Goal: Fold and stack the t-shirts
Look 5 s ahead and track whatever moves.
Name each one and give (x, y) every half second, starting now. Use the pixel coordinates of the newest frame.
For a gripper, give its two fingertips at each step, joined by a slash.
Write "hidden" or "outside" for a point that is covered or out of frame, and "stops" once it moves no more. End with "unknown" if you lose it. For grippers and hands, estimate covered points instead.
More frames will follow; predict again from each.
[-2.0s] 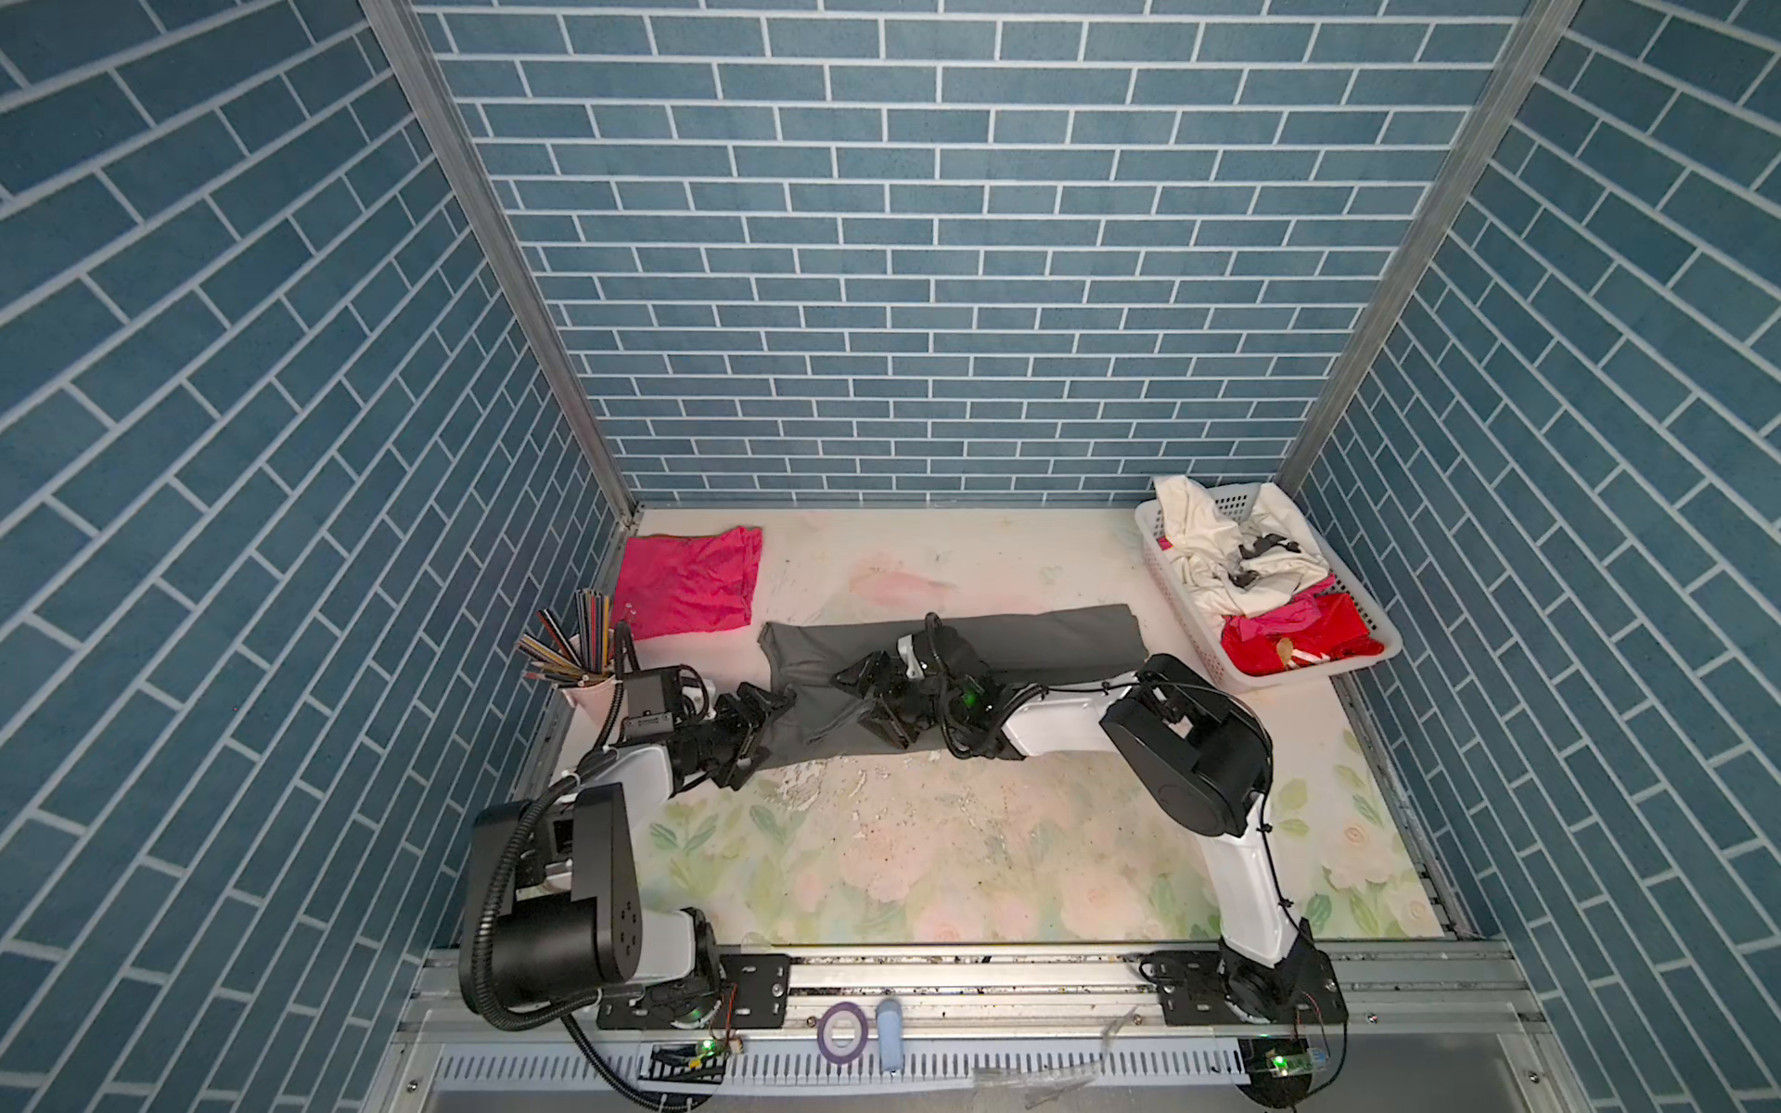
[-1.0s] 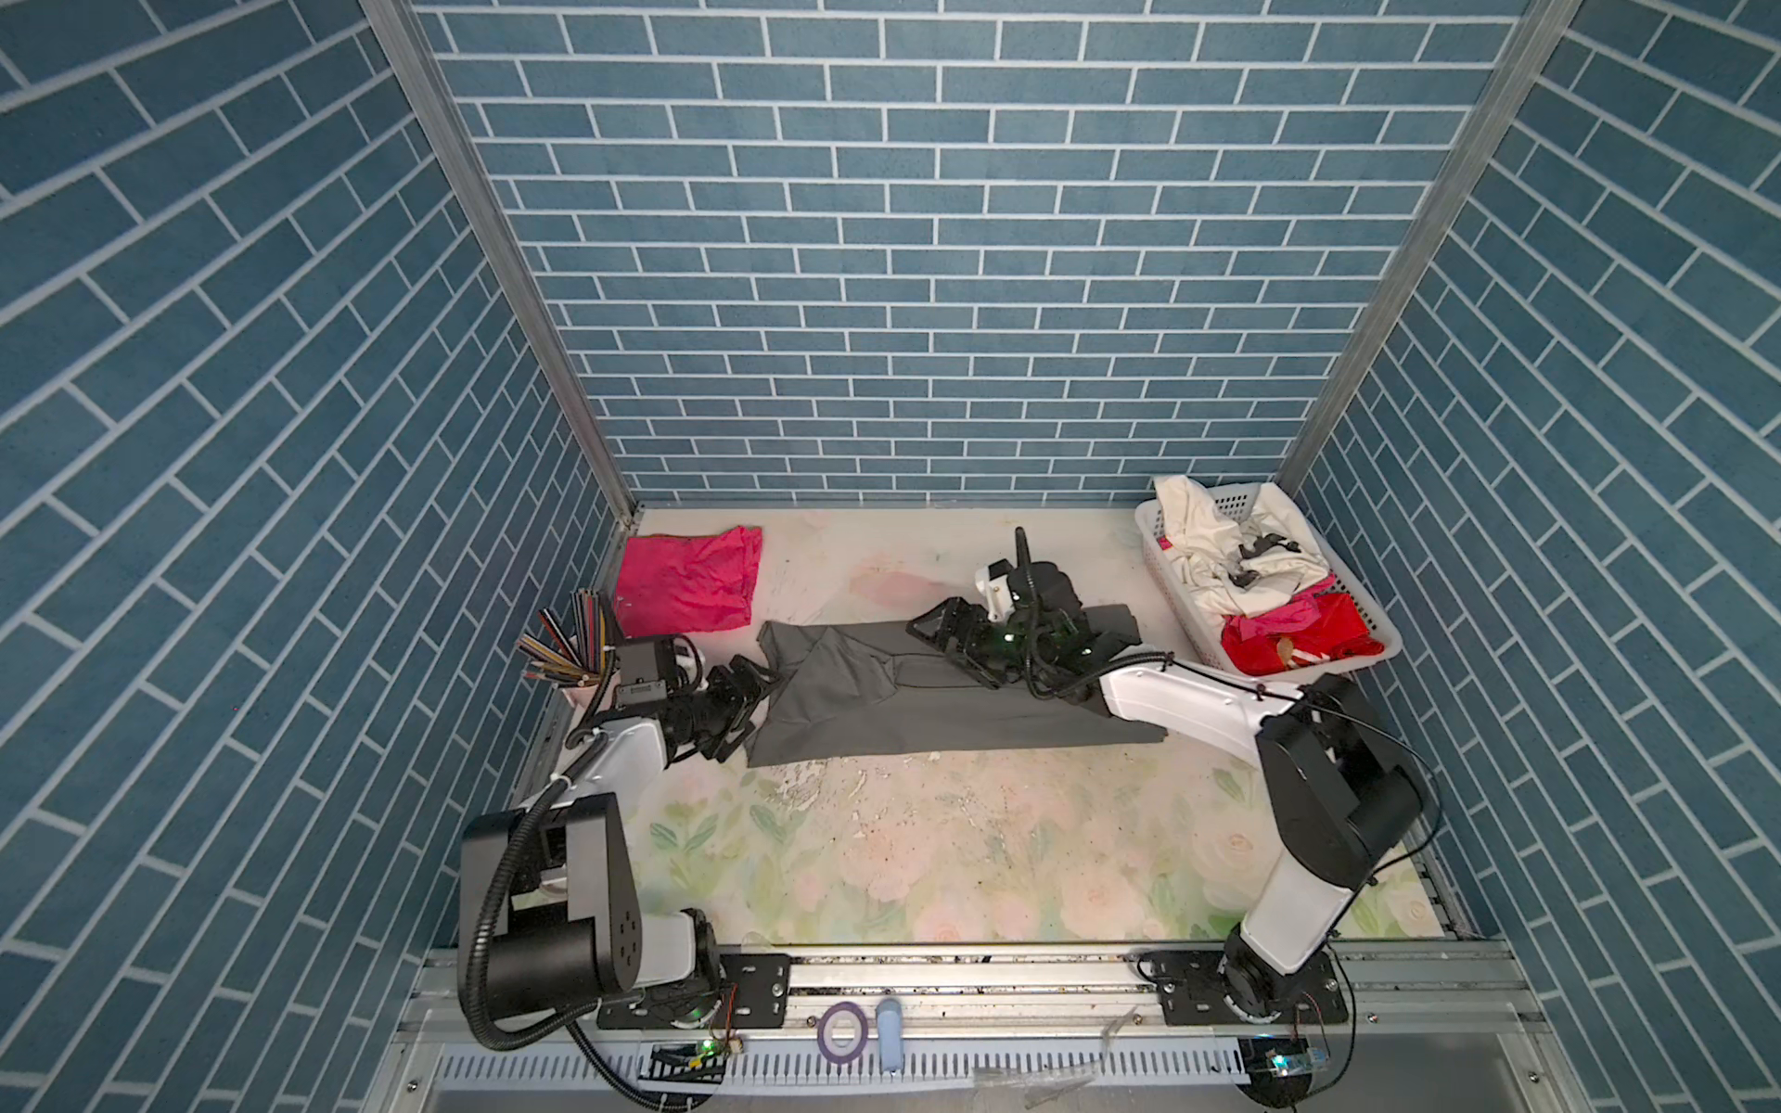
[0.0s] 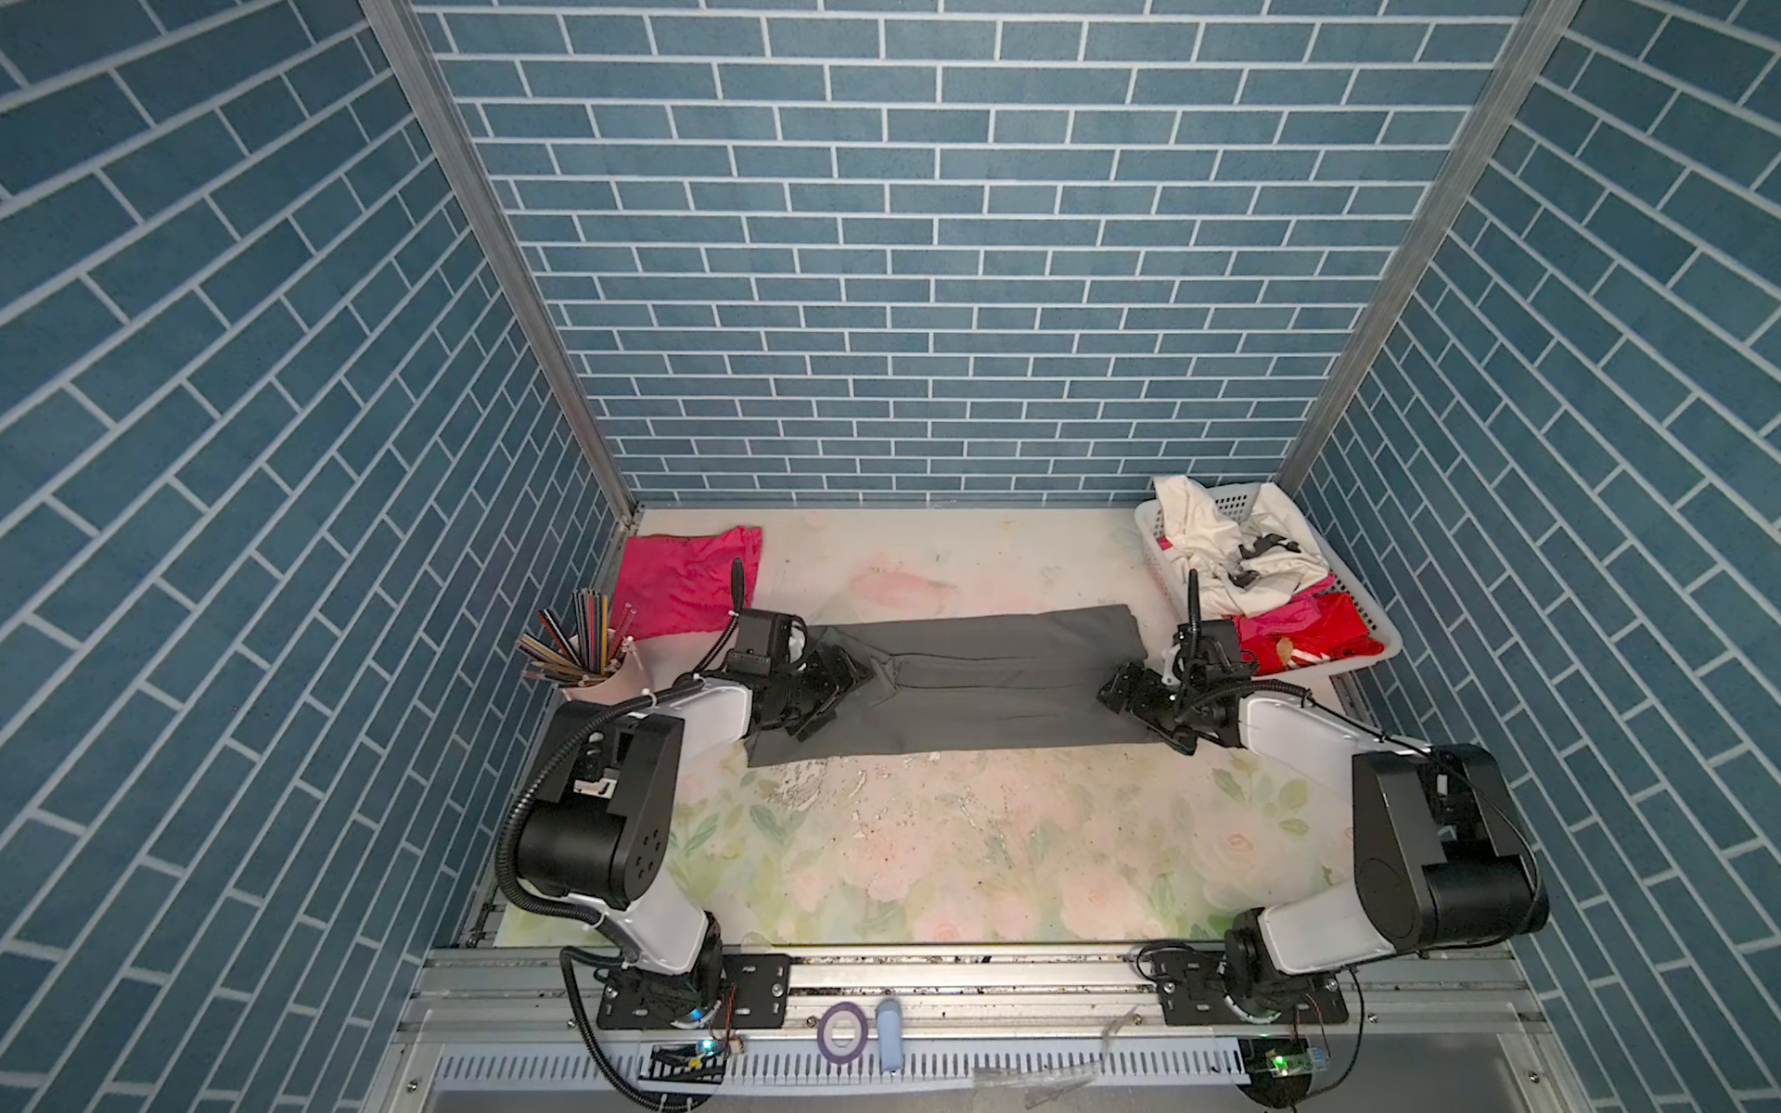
robot's left gripper: (836, 710)/(870, 674) (784, 630)/(835, 606) (757, 706)/(805, 677) (760, 719)/(805, 688) (765, 693)/(809, 664) (783, 657)/(816, 639) (818, 626)/(819, 625) (850, 578)/(851, 578) (852, 552)/(866, 546) (826, 515)/(869, 493) (845, 610)/(885, 585)
robot's right gripper: (1102, 694)/(1147, 725) (1119, 661)/(1175, 689) (1117, 681)/(1170, 705) (1132, 695)/(1154, 705) (1143, 733)/(1146, 735) (1130, 761)/(1132, 762) (1129, 766)/(1144, 773) (1101, 689)/(1156, 705) (1007, 617)/(1055, 610) (968, 580)/(1004, 571) (943, 582)/(961, 577)

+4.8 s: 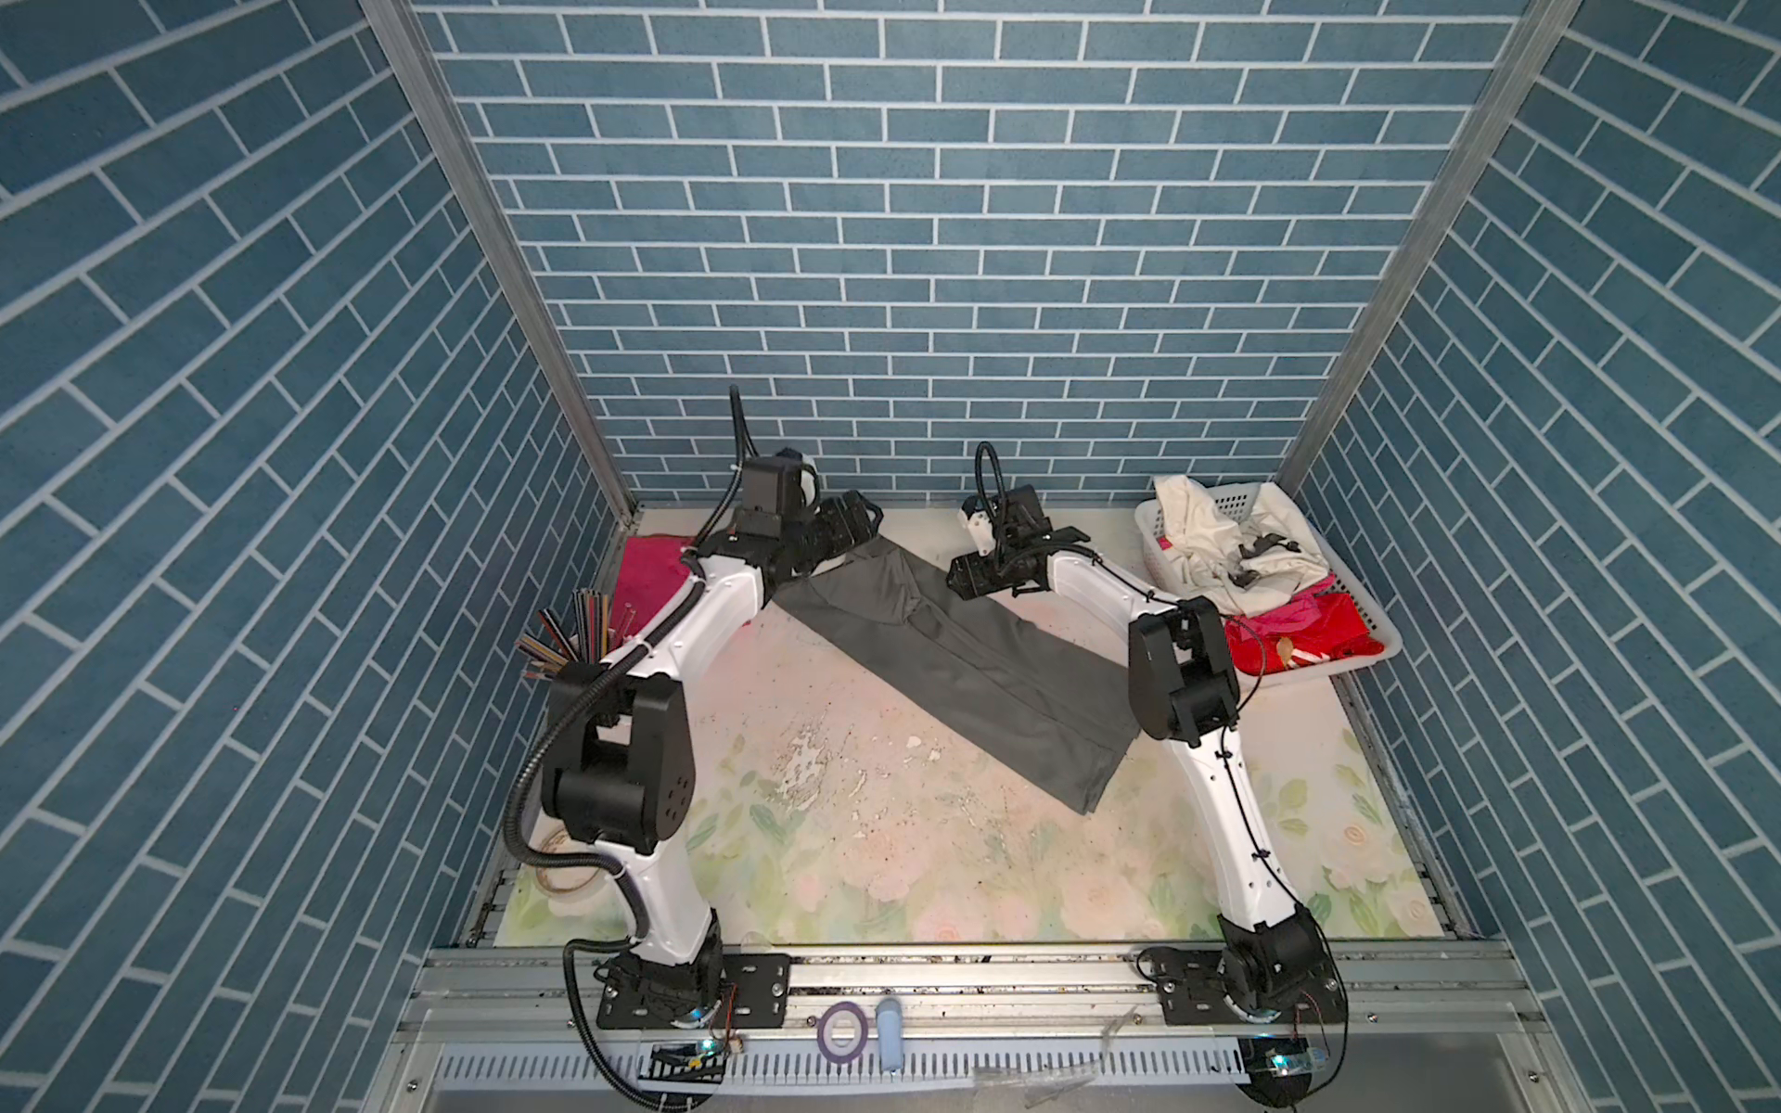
dark gray t-shirt: (982, 671) (996, 662) (1020, 649) (1035, 646) (1035, 646) (1033, 648) (1017, 661) (991, 682) (991, 683) (994, 690) (999, 698)
robot's left gripper: (838, 535)/(880, 511) (838, 623)/(879, 598) (873, 651)/(915, 629) (939, 729)/(981, 707) (1013, 786)/(1056, 765) (1038, 775)/(1038, 774) (982, 790)/(982, 790) (909, 809)/(920, 806) (899, 794)/(951, 782) (903, 797)/(953, 785) (900, 823)/(945, 811)
robot's right gripper: (945, 580)/(977, 572) (956, 580)/(957, 580) (1045, 564)/(1045, 564) (1061, 575)/(1104, 582) (1117, 638)/(1170, 654) (1139, 628)/(1193, 646) (1105, 669)/(1159, 683) (1059, 773)/(1108, 781) (1062, 800)/(1084, 806) (1075, 830)/(1095, 836) (1071, 833)/(1107, 843)

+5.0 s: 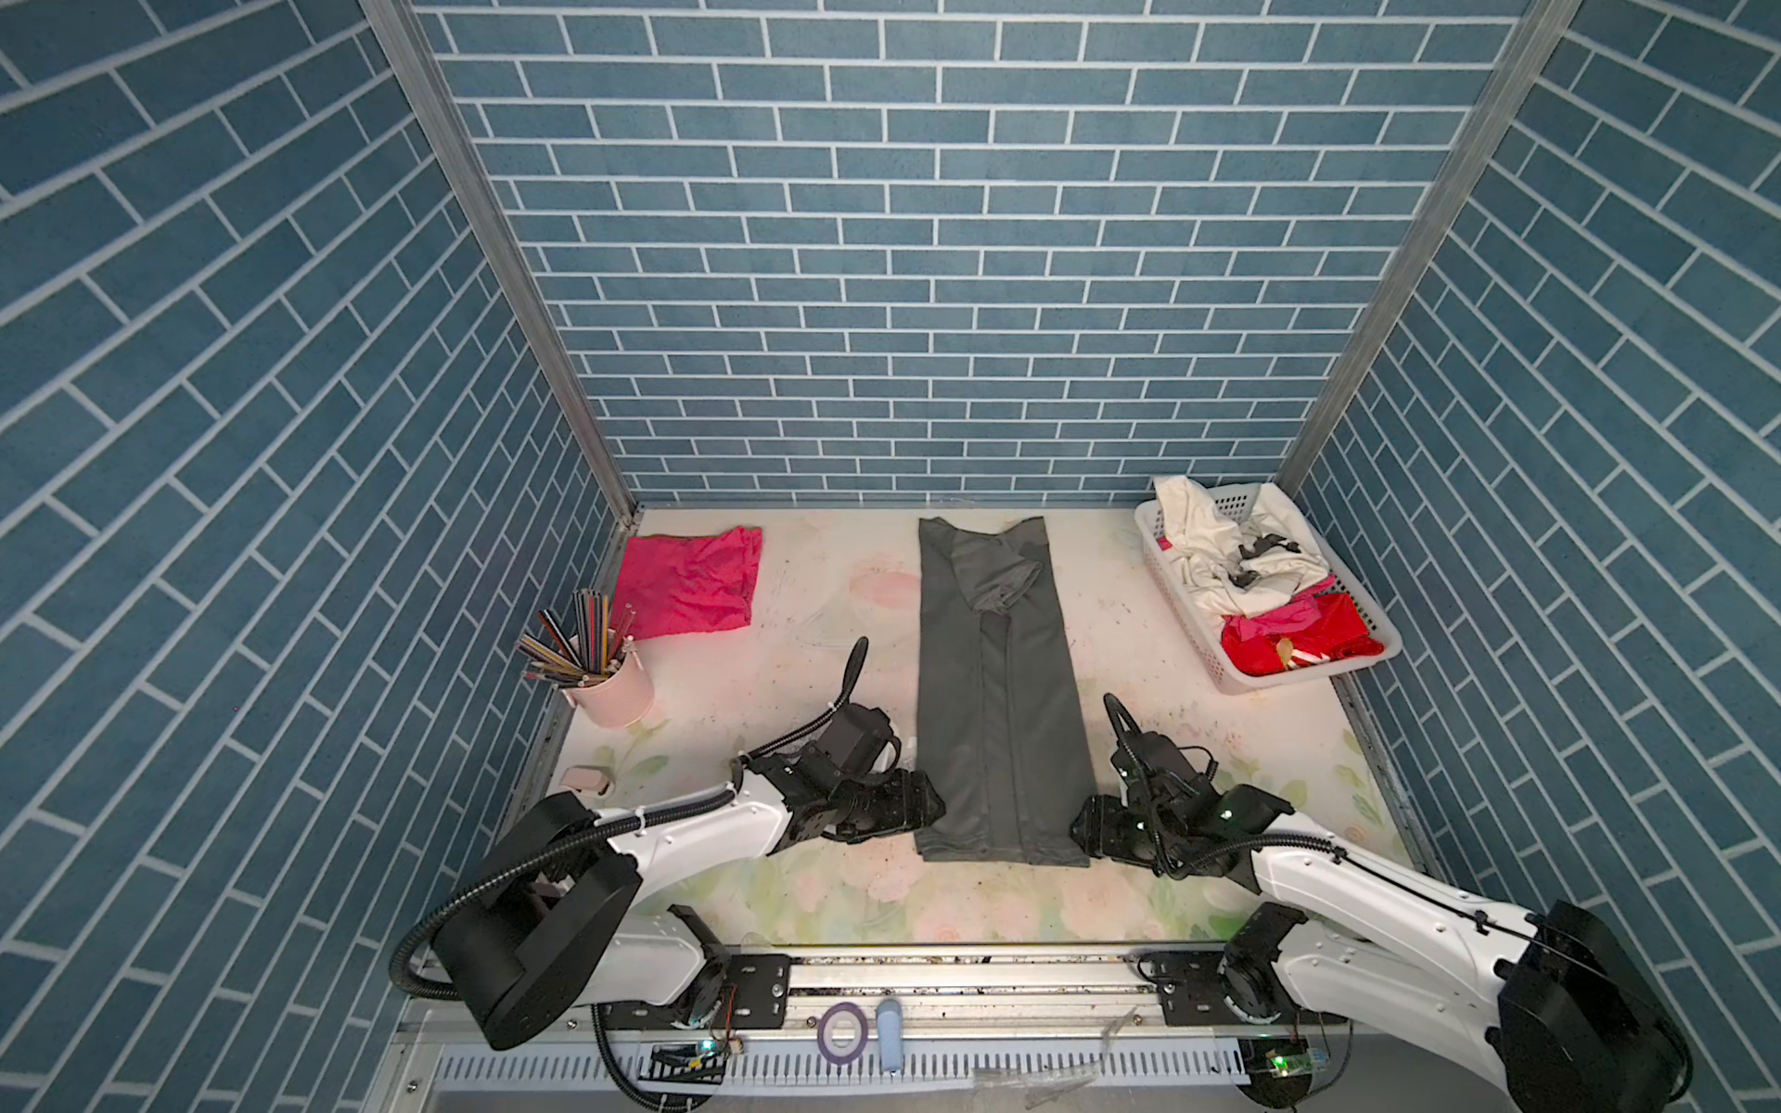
dark gray t-shirt: (999, 698) (999, 699) (999, 701) (998, 690) (995, 662) (995, 643) (996, 636) stops
robot's left gripper: (900, 822)/(945, 811) (920, 838)/(940, 834) (932, 848)/(933, 848) (945, 828)/(946, 828) (944, 760)/(945, 760) (941, 687)/(941, 687) (943, 655)/(943, 655) (940, 633)/(941, 633) (938, 625)/(939, 625) (939, 622)/(940, 621) (931, 611)/(956, 583)
robot's right gripper: (1071, 833)/(1107, 843) (1065, 838)/(1083, 843) (1082, 846)/(1083, 846) (1078, 820)/(1079, 820) (1078, 751)/(1079, 751) (1072, 700)/(1073, 700) (1064, 658)/(1065, 658) (1057, 634)/(1057, 634) (1052, 626)/(1053, 627) (1051, 624)/(1052, 624) (1043, 583)/(1065, 602)

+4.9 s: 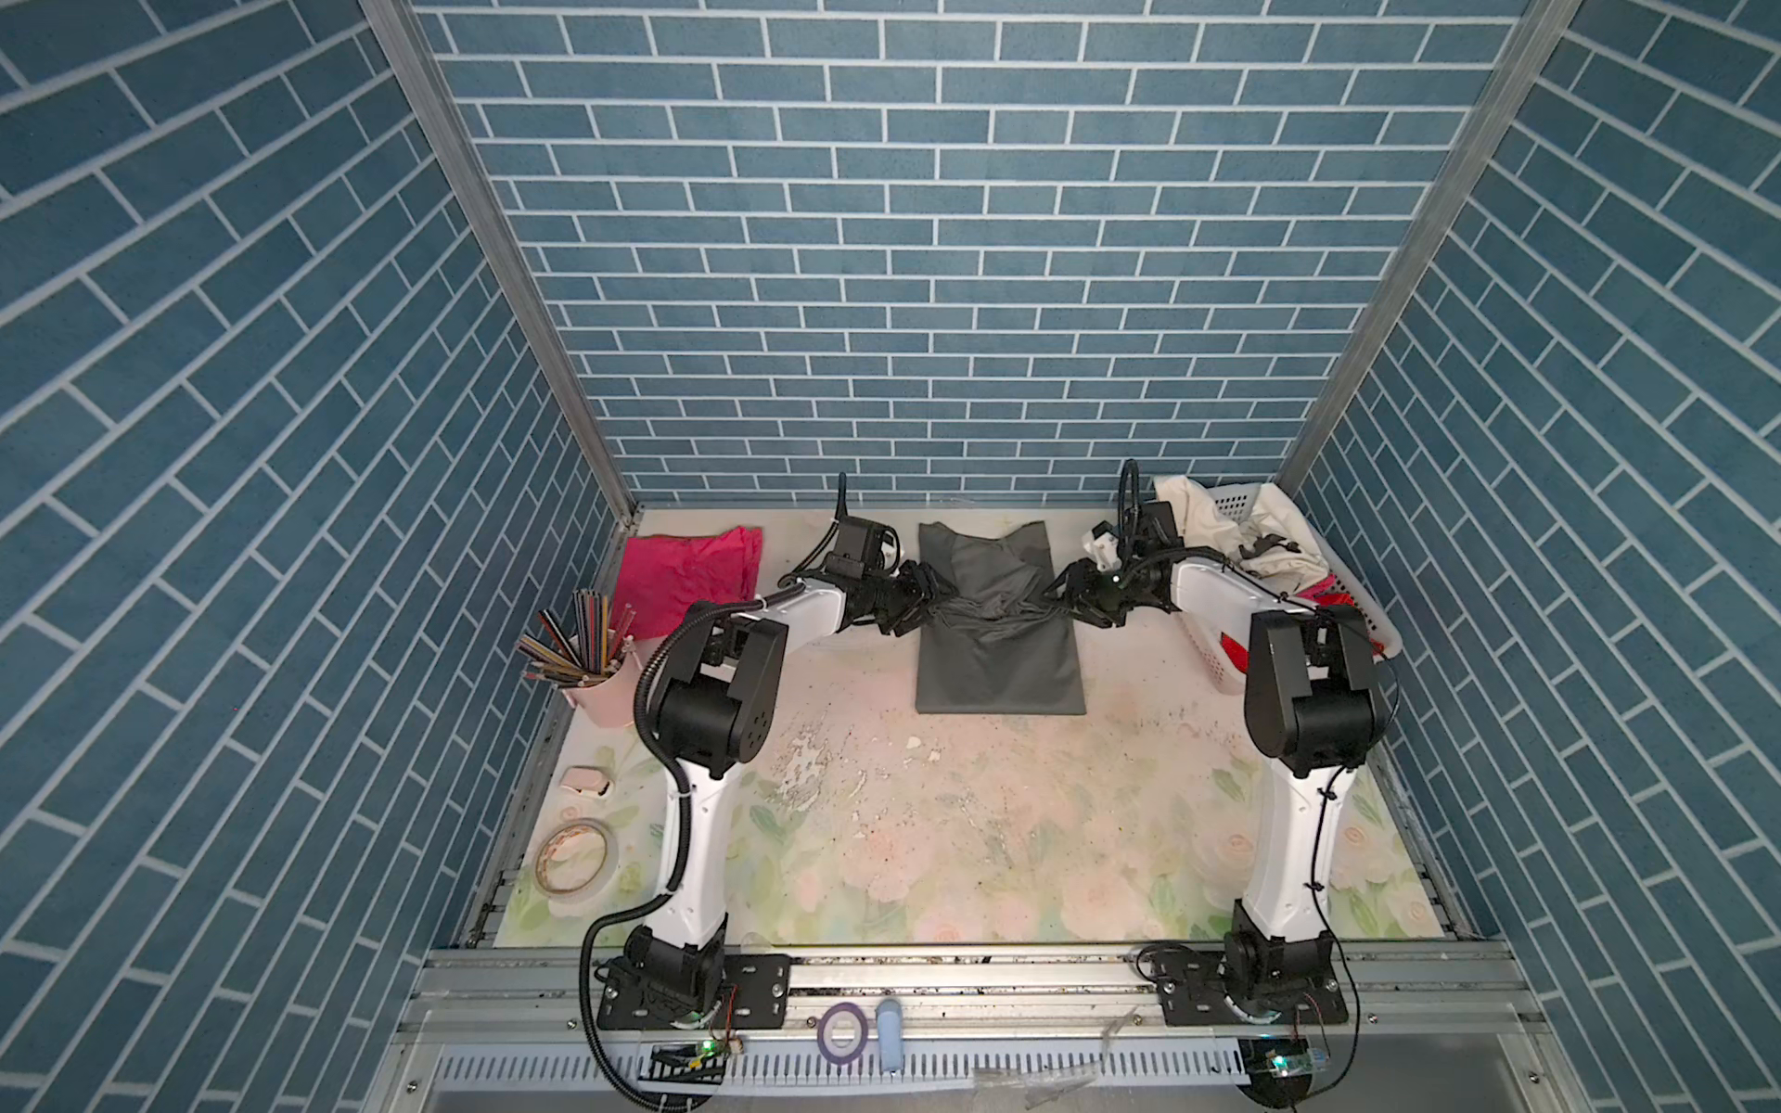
dark gray t-shirt: (993, 623) (993, 623) (993, 623) (993, 623) (993, 623) (993, 623) (993, 623) (996, 623) (993, 620) (986, 634) (977, 661)
robot's left gripper: (935, 611)/(956, 590) (908, 571)/(935, 537) (902, 676)/(939, 651) (902, 733)/(937, 703) (908, 725)/(941, 694) (907, 729)/(936, 702) (919, 721)/(933, 709) (923, 707)/(924, 707) (925, 681)/(925, 681) (910, 711)/(910, 711) (896, 704)/(897, 704)
robot's right gripper: (1043, 596)/(1060, 608) (1045, 546)/(1068, 574) (1063, 642)/(1103, 667) (1069, 711)/(1105, 734) (1069, 702)/(1089, 720) (1070, 710)/(1072, 712) (1072, 711)/(1072, 711) (1074, 709)/(1074, 709) (1077, 682)/(1077, 682) (1080, 691)/(1081, 691) (1085, 709)/(1085, 709)

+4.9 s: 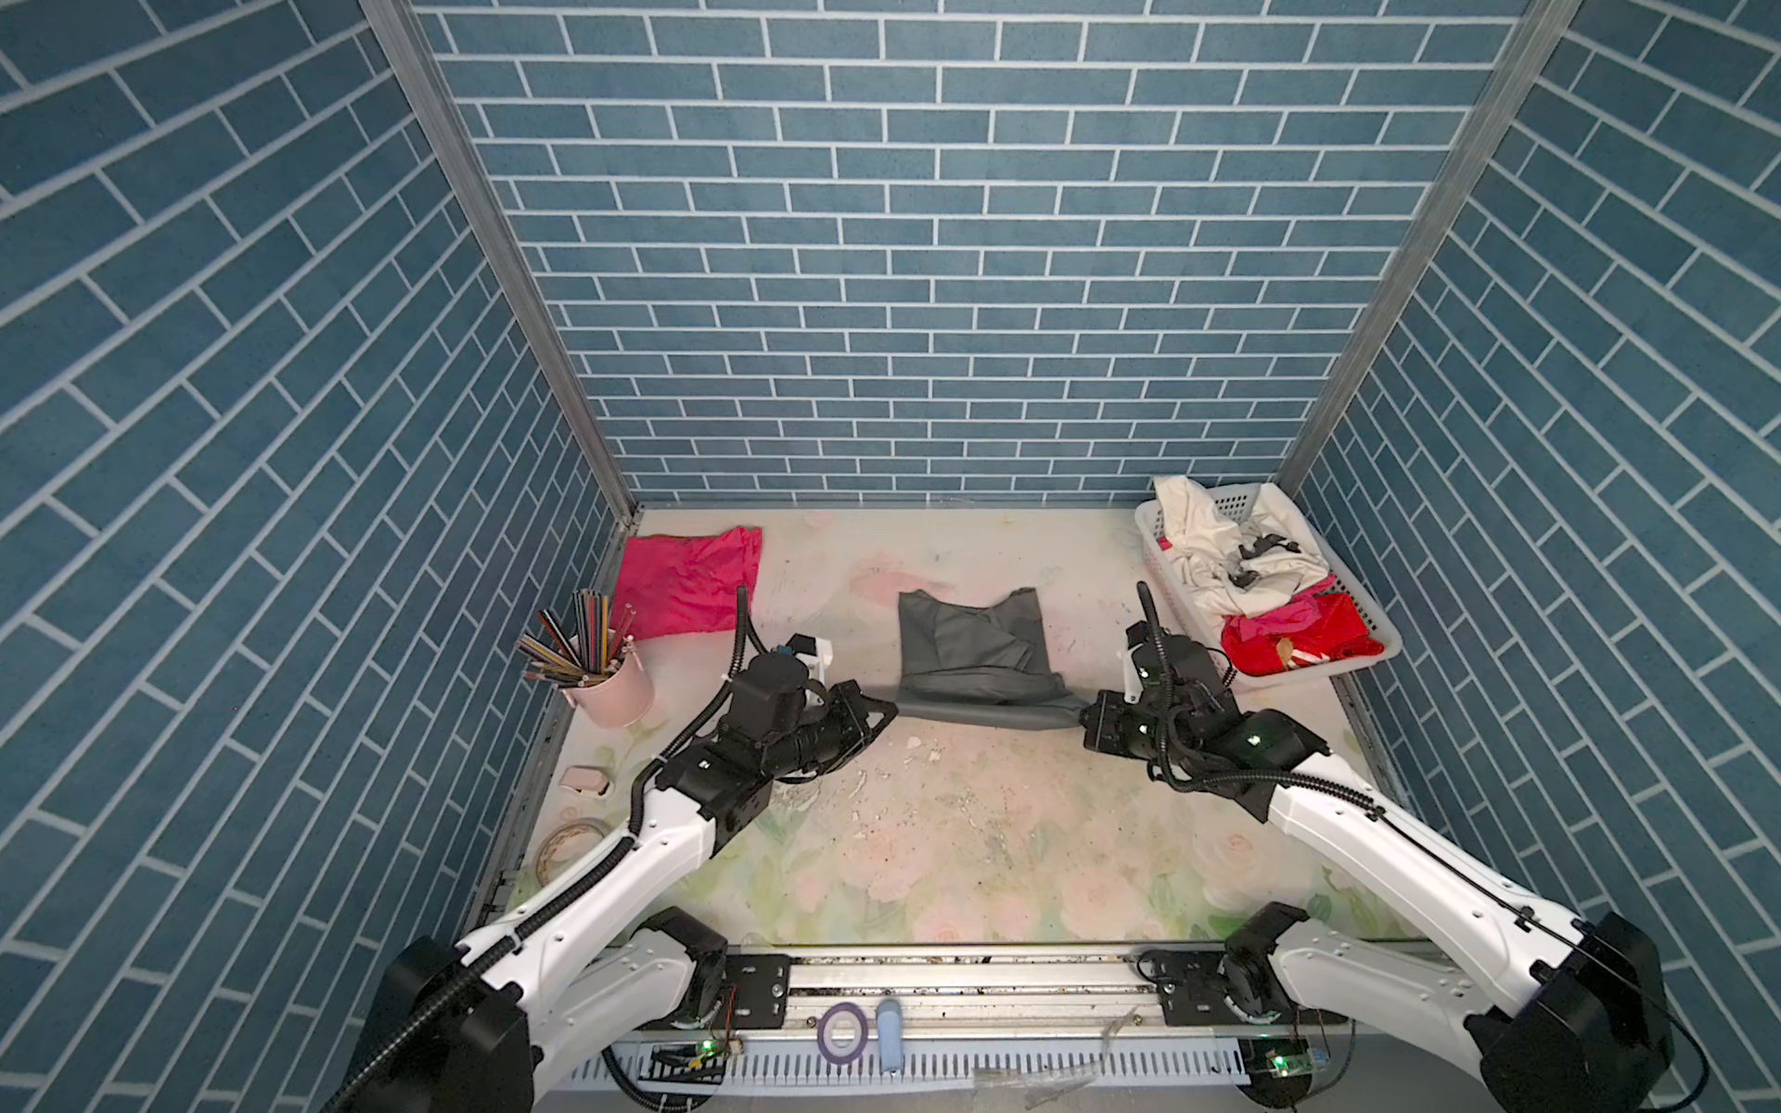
robot's left gripper: (896, 709)/(896, 709) (895, 669)/(895, 669) (895, 623)/(895, 622) (903, 590)/(903, 589) (905, 570)/(905, 570) (903, 570)/(903, 570) (901, 567)/(906, 560) (868, 536)/(896, 500) (927, 635)/(949, 600) (917, 668)/(938, 633) (915, 668)/(937, 633)
robot's right gripper: (1083, 715)/(1083, 715) (1071, 656)/(1071, 656) (1066, 623)/(1066, 624) (1059, 586)/(1059, 586) (1052, 575)/(1052, 575) (1047, 571)/(1047, 571) (1029, 553)/(1044, 564) (1042, 511)/(1072, 535) (1000, 620)/(1030, 645) (1030, 650)/(1062, 677) (1042, 656)/(1060, 664)

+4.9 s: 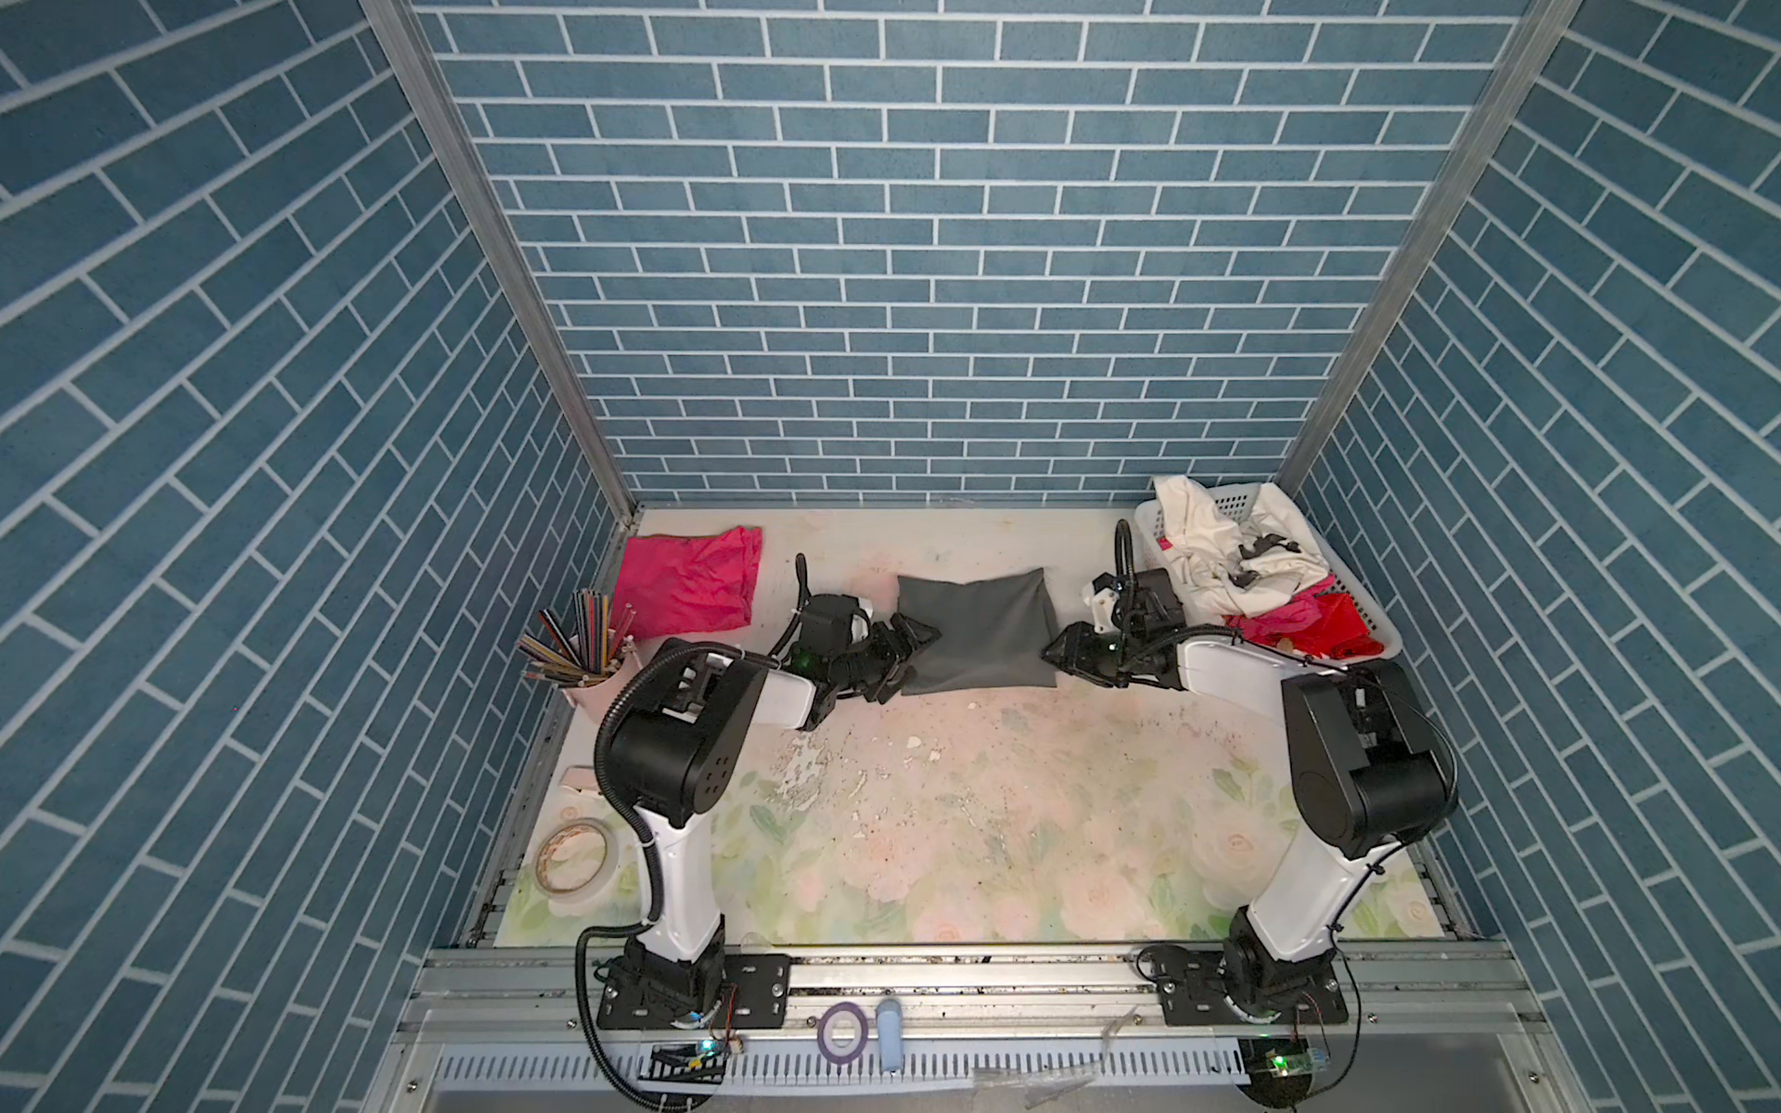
robot's left gripper: (915, 668)/(937, 633) (915, 667)/(938, 632) (915, 667)/(938, 632) (915, 667)/(938, 632) (924, 640)/(948, 605) (957, 658)/(982, 623) (945, 674)/(970, 640) (936, 669)/(960, 635) (902, 614)/(944, 592) (892, 610)/(940, 601) (914, 644)/(958, 637)
robot's right gripper: (1043, 653)/(1062, 662) (1044, 664)/(1059, 670) (1045, 663)/(1045, 663) (1073, 666)/(1073, 666) (1073, 664)/(1087, 670) (1070, 684)/(1086, 690) (1075, 682)/(1076, 682) (1089, 681)/(1096, 682) (1083, 647)/(1130, 659) stops

